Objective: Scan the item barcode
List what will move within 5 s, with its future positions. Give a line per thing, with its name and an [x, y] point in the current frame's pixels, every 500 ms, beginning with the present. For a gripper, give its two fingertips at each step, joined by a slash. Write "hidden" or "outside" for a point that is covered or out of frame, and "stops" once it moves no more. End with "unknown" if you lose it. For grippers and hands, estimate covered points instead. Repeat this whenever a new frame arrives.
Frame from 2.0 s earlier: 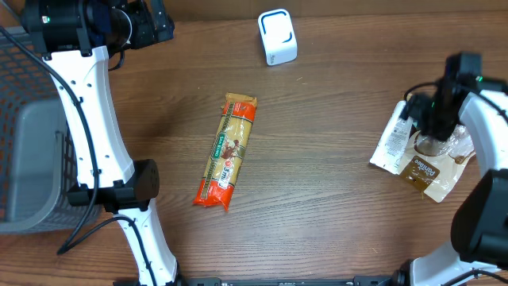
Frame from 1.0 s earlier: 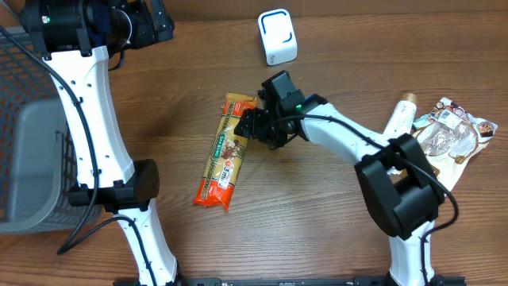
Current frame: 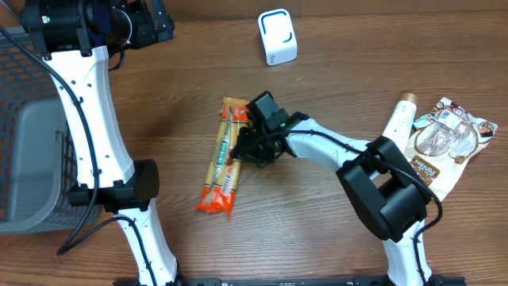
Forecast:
orange-ended spaghetti packet: [225, 156] [238, 162] [251, 169] [262, 174] [262, 174] [261, 175] [268, 173] [286, 167] [304, 162] [309, 160] [309, 160]
robot's right gripper: [236, 156]/[240, 157] [296, 153]/[297, 153] [291, 159]/[293, 158] [236, 186]/[262, 173] [262, 151]/[291, 143] [258, 173]/[279, 166] [265, 173]/[267, 173] [312, 156]/[313, 155] [284, 175]/[303, 164] [296, 150]/[327, 140] [296, 176]/[321, 168]

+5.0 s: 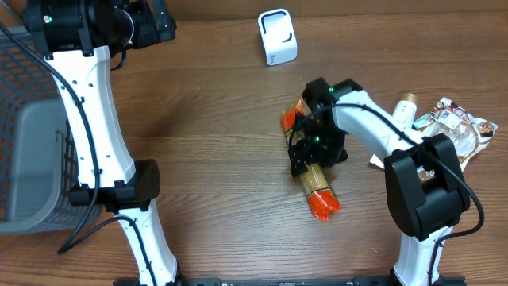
orange-ended spaghetti packet: [309, 160] [307, 161] [309, 155] [314, 154] [314, 155] [314, 156] [314, 147] [304, 145] [296, 148] [293, 151] [285, 131]
robot's right gripper: [296, 176]/[321, 168] [308, 176]/[312, 175] [298, 166]/[317, 160] [308, 151]/[327, 146] [321, 168]/[341, 167] [323, 172]/[325, 172] [332, 150]/[335, 149] [293, 165]/[326, 154] [293, 170]/[324, 164] [296, 177]/[301, 175] [290, 142]/[295, 142]

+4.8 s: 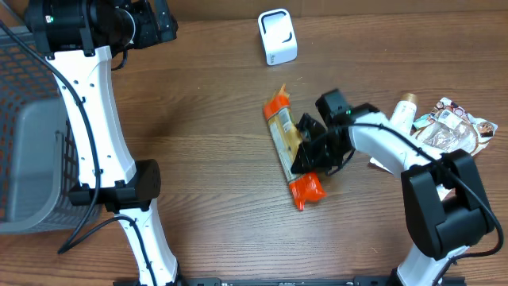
orange-ended spaghetti packet: [291, 149] [276, 104] [269, 66] [291, 40] [303, 22] [300, 19] [308, 15] [312, 18] [310, 19] [287, 32] [344, 65]
robot's right gripper: [295, 171]/[299, 170] [275, 107]/[279, 106] [267, 101]/[270, 101] [308, 65]/[315, 64] [319, 46]/[323, 43] [313, 30]/[316, 26] [329, 30]/[331, 27] [329, 37]/[332, 33] [328, 36]/[330, 33] [312, 50]/[314, 45] [328, 72]/[335, 69]

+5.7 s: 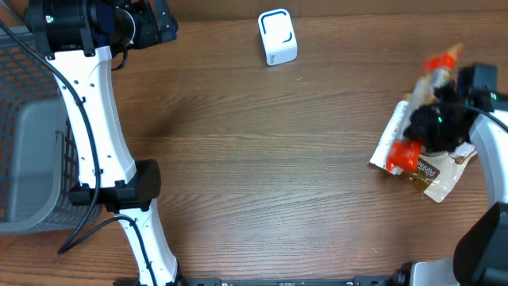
orange-ended spaghetti packet: [424, 111] [411, 136] stops
white tube with gold cap: [395, 135] [383, 130] stops
robot's left gripper: [134, 39]/[176, 25] [134, 39]/[176, 25] [134, 39]/[176, 25] [134, 39]/[176, 25] [134, 39]/[176, 25] [134, 39]/[176, 25] [134, 39]/[176, 25] [134, 39]/[176, 25] [134, 39]/[176, 25] [138, 47]/[180, 34] [122, 115]/[172, 105]
robot's right gripper: [407, 135]/[412, 137] [400, 147]/[418, 158] [408, 123]/[440, 134] [404, 159]/[453, 164] [417, 127]/[470, 129] [392, 133]/[439, 126] [376, 158]/[416, 152] [375, 162]/[414, 158] stops

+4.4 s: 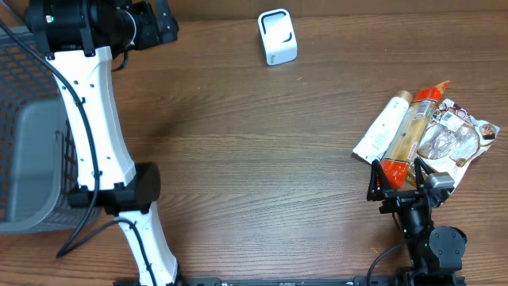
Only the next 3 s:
robot's left gripper: [135, 41]/[178, 28] [124, 111]/[175, 101] [118, 129]/[165, 120] [131, 152]/[175, 149] [148, 169]/[187, 166] stops

